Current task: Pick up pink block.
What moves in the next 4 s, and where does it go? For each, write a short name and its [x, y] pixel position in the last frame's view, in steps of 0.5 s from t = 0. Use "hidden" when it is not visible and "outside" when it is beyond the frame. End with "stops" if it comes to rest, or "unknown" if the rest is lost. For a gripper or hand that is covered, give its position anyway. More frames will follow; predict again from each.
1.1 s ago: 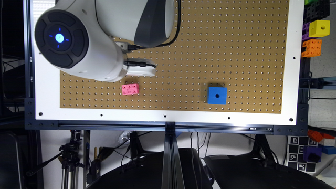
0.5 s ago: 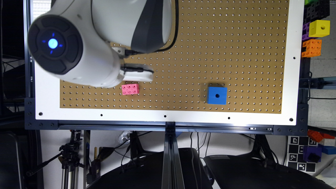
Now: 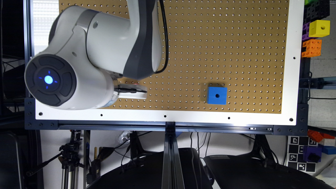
pink block: hidden [130, 89] [130, 89] [131, 89] [132, 89] [131, 89] [127, 90] [123, 89] [123, 89]
gripper: [120, 92] [126, 93] [128, 93] [130, 91] [131, 92] [130, 92] [126, 93] [122, 92] [122, 92]

